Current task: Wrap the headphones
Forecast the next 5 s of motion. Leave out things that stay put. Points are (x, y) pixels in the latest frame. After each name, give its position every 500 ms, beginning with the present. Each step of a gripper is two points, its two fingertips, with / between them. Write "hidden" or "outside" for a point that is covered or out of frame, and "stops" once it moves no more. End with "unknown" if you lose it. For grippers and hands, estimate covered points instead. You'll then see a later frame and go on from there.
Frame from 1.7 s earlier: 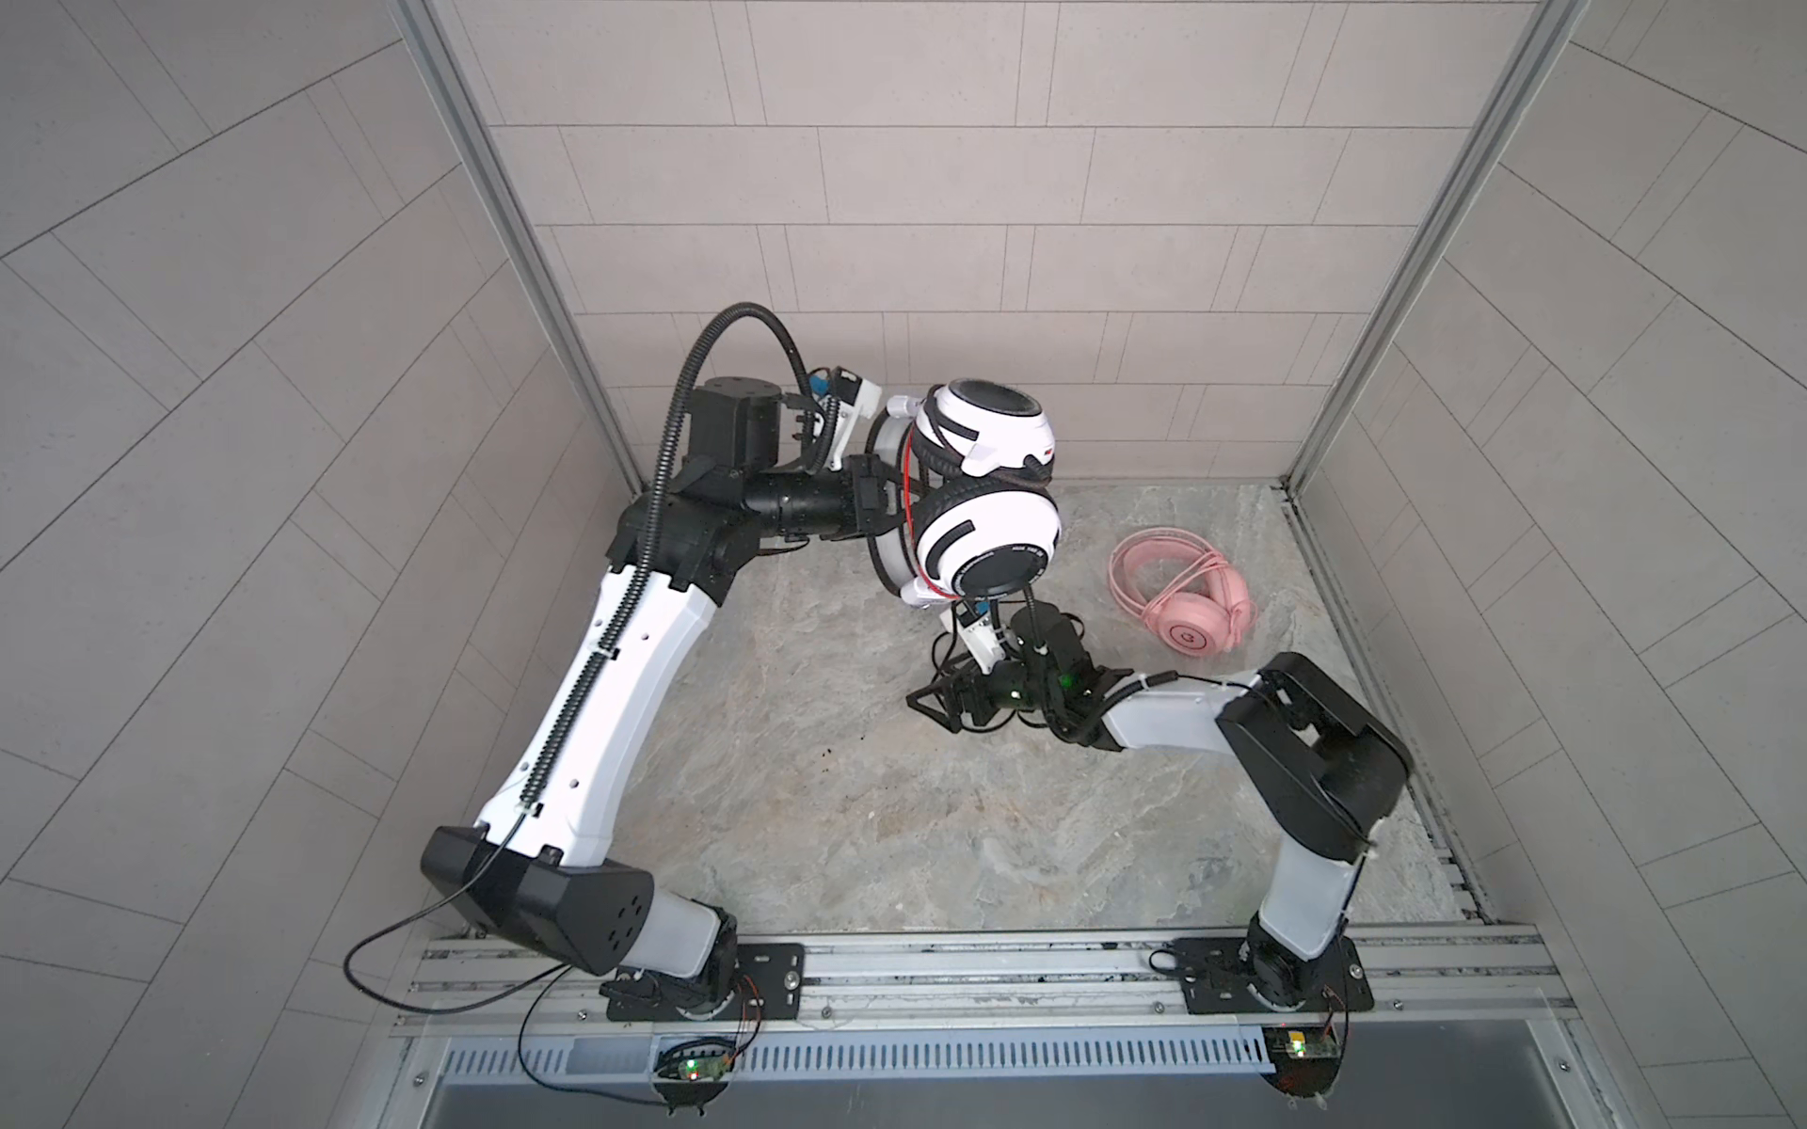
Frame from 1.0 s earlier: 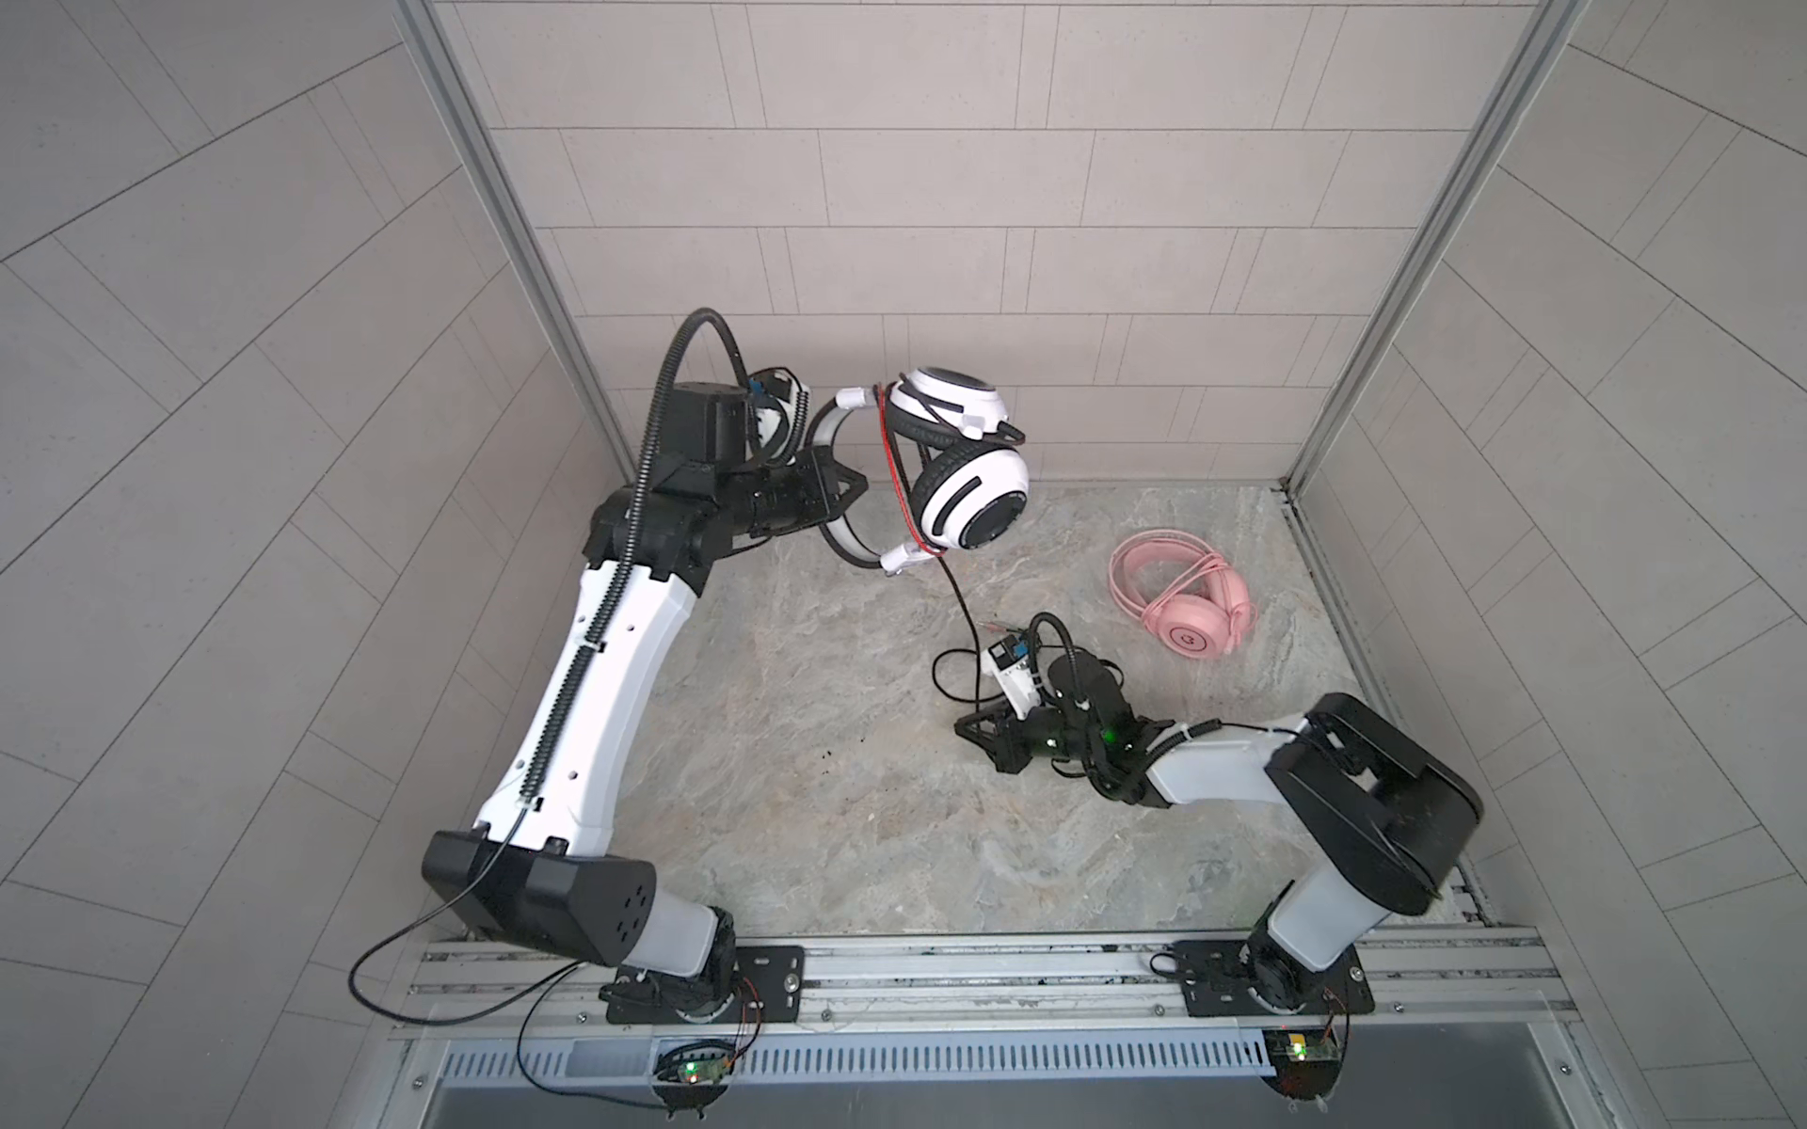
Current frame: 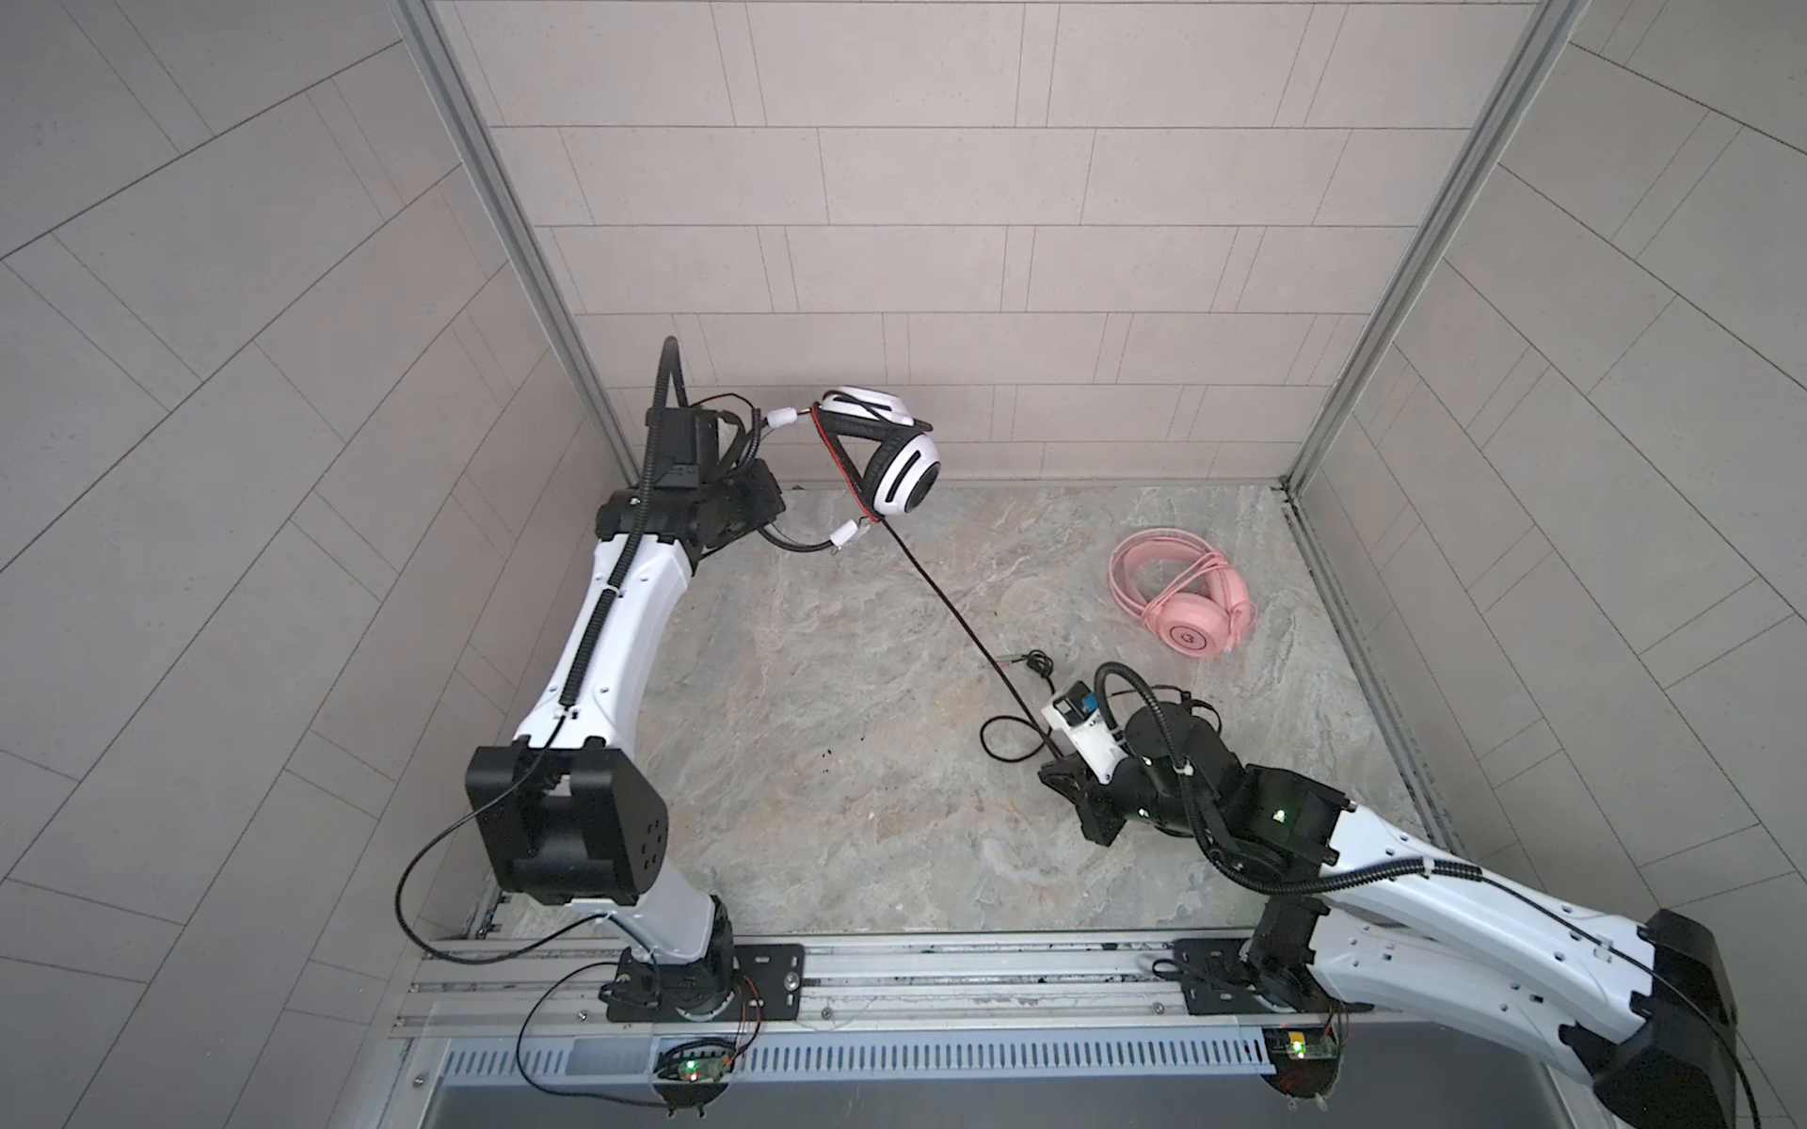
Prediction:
white and black headphones: (858, 463) (891, 542) (948, 637) (978, 687) (987, 666) (996, 643) (990, 594) (952, 538) (886, 492) (880, 522) (941, 624)
left gripper: (776, 497)/(768, 514) (813, 543)/(802, 556) (871, 601)/(860, 612) (896, 634)/(885, 645) (912, 611)/(900, 625) (926, 588)/(915, 605) (921, 564)/(912, 581) (875, 527)/(866, 544) (798, 507)/(789, 522) (801, 528)/(790, 540) (863, 600)/(852, 612)
right gripper: (1039, 768)/(1045, 779) (1017, 679)/(1020, 690) (1025, 583)/(1028, 594) (1050, 555)/(1053, 566) (1005, 583)/(1008, 595) (959, 609)/(962, 621) (908, 603)/(911, 614) (907, 650)/(910, 661) (941, 732)/(944, 744) (958, 728)/(961, 740) (1006, 629)/(1009, 640)

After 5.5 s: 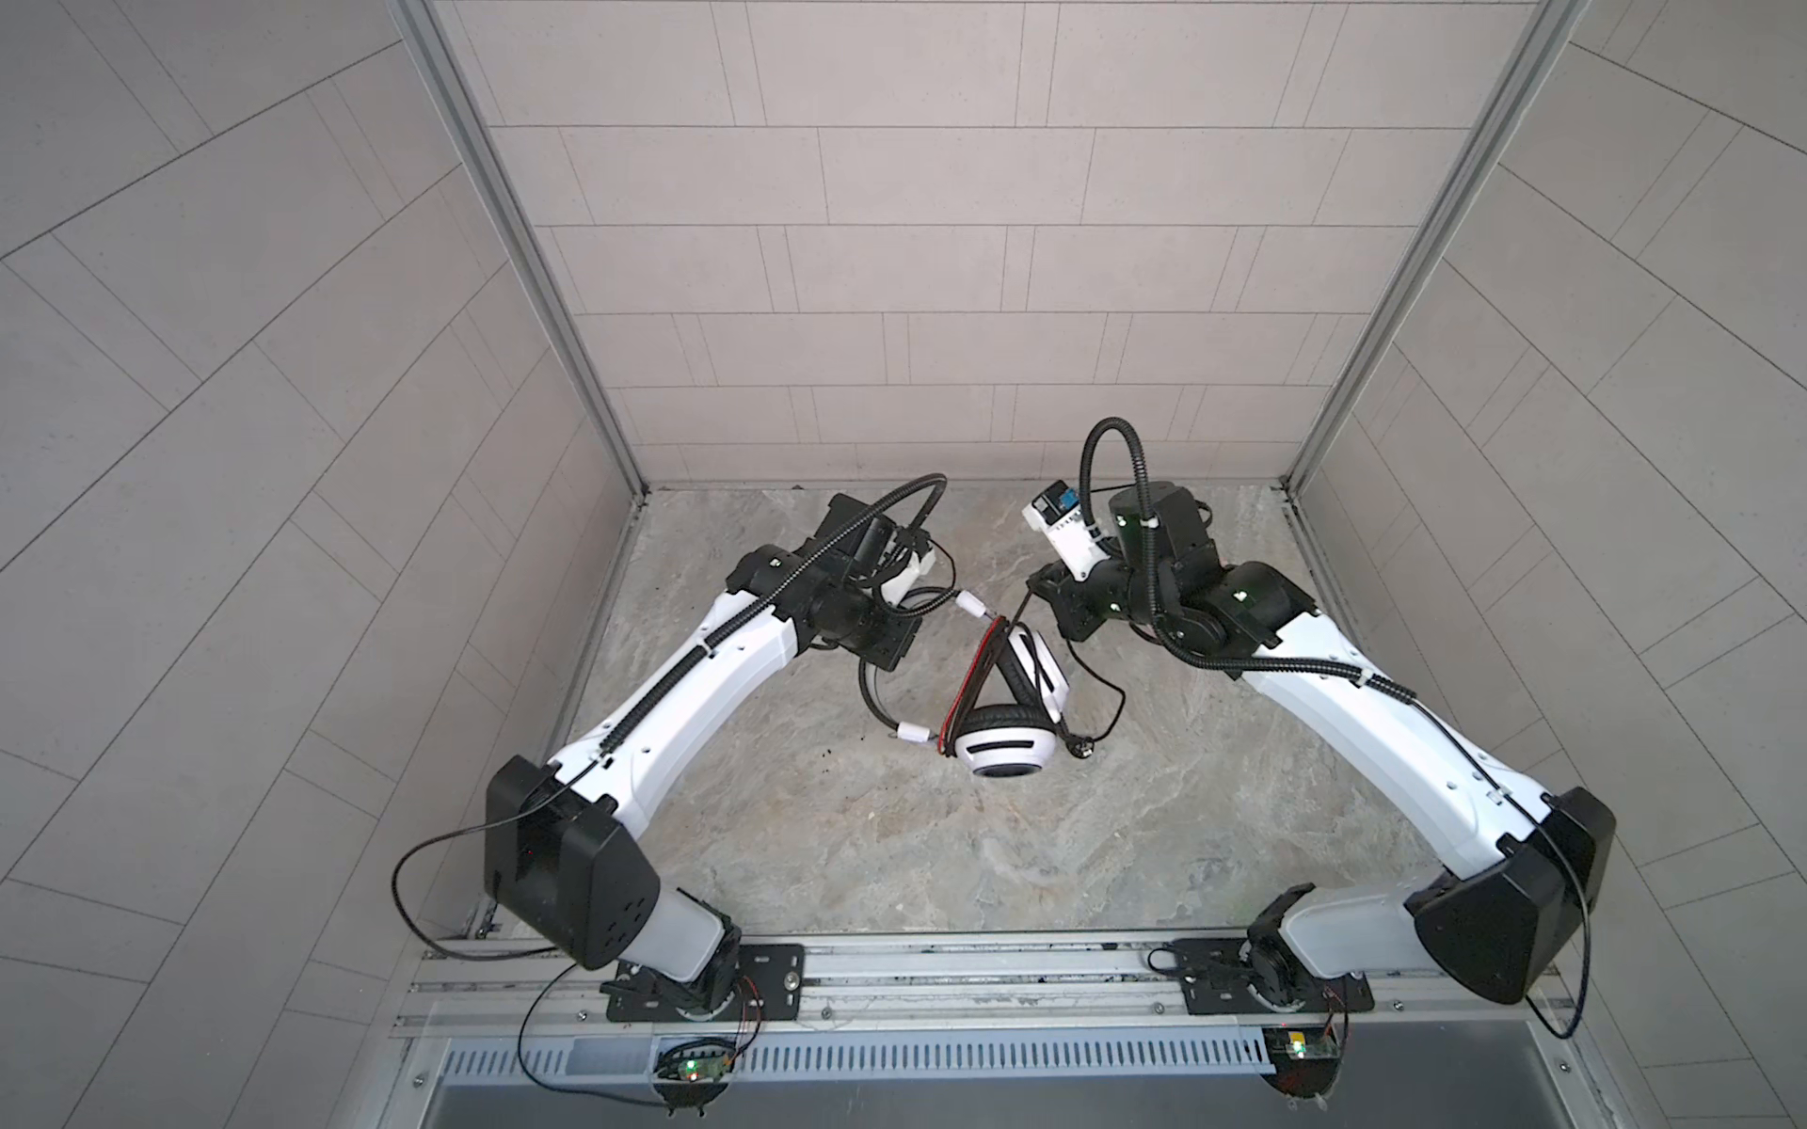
white and black headphones: (982, 692) (984, 684) (984, 653) (951, 560) (908, 521) (895, 554) (900, 538) (895, 549) (895, 553) (890, 548) (842, 540)
left gripper: (901, 638)/(889, 649) (908, 623)/(897, 636) (910, 594)/(899, 610) (869, 550)/(857, 567) (825, 547)/(814, 561) (819, 575)/(808, 586) (811, 563)/(800, 577) (808, 570)/(796, 584) (808, 573)/(796, 587) (800, 570)/(788, 584) (762, 570)/(751, 584)
right gripper: (1028, 576)/(1031, 587) (1007, 599)/(1009, 610) (982, 622)/(984, 633) (971, 673)/(976, 684) (991, 699)/(1005, 703) (1000, 719)/(1018, 706) (920, 728)/(945, 711) (830, 689)/(861, 711) (798, 683)/(808, 695) (820, 688)/(826, 700) (914, 762)/(919, 774)

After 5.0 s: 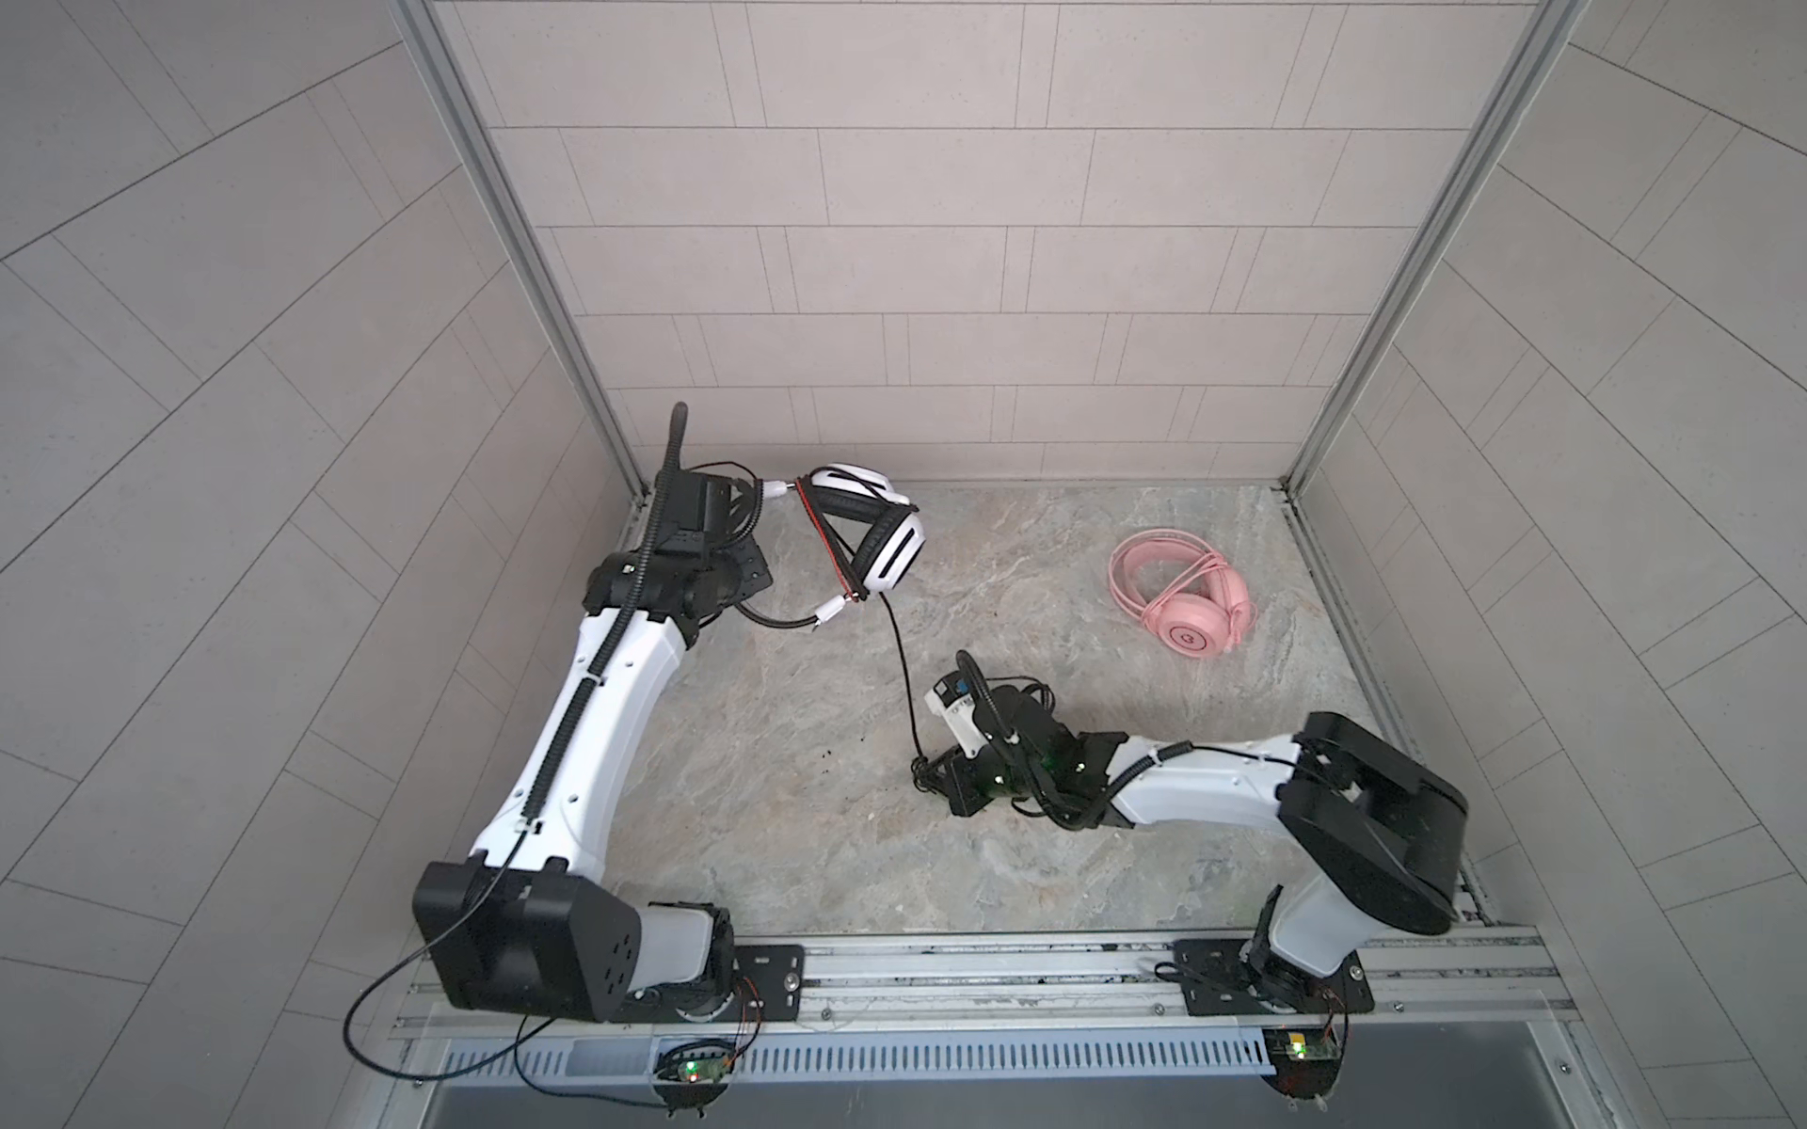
white and black headphones: (839, 539) (846, 554) (910, 612) (959, 659) (961, 656) (936, 621) (904, 591) (868, 564) (854, 568) (846, 577) (844, 579)
left gripper: (759, 570)/(748, 584) (771, 575)/(760, 589) (830, 602)/(819, 614) (877, 629)/(866, 640) (879, 623)/(867, 635) (854, 608)/(843, 619) (831, 594)/(820, 605) (809, 581)/(798, 592) (807, 601)/(780, 619) (780, 627)/(745, 647) (763, 666)/(715, 670)
right gripper: (920, 768)/(926, 779) (958, 728)/(963, 739) (970, 622)/(973, 633) (999, 566)/(1002, 577) (1008, 604)/(1013, 612) (1048, 649)/(1064, 641) (1071, 683)/(1093, 670) (1082, 711)/(1107, 700) (1089, 687)/(1119, 678) (1153, 664)/(1191, 665) (1180, 654)/(1230, 657)

